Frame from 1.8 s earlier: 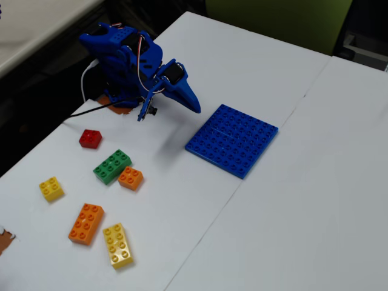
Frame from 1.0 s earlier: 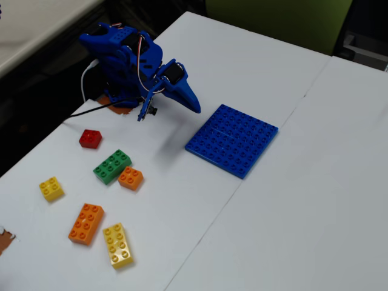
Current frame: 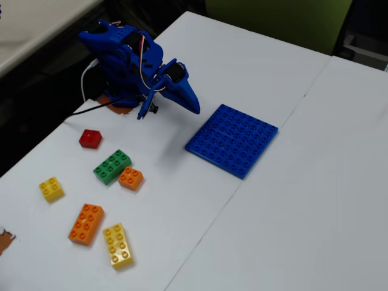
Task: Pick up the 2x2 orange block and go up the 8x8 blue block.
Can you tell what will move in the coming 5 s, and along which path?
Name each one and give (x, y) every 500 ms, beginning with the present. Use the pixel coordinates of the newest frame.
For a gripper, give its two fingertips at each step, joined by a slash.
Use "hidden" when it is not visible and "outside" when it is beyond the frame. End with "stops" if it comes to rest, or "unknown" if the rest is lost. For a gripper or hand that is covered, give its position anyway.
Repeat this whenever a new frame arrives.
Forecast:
blue robot gripper: (197, 113)/(199, 112) (193, 107)/(196, 105) (180, 108)/(183, 104) (151, 123)/(156, 117) (132, 145)/(141, 133) (127, 163)/(138, 148) (126, 178)/(139, 161) (125, 183)/(138, 166) (123, 186)/(137, 169) stops

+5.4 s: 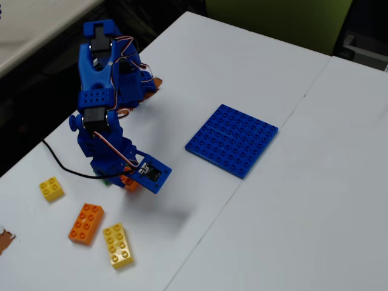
orange 2x2 block: (130, 179) (142, 149) (168, 122) (197, 106) (218, 106) (227, 111) (229, 114) stops
blue robot gripper: (123, 187)/(135, 172) (135, 157)/(147, 141) (161, 129)/(173, 114) (189, 112)/(202, 98) (210, 112)/(223, 97) (220, 117)/(233, 102) (222, 120)/(235, 105) stops

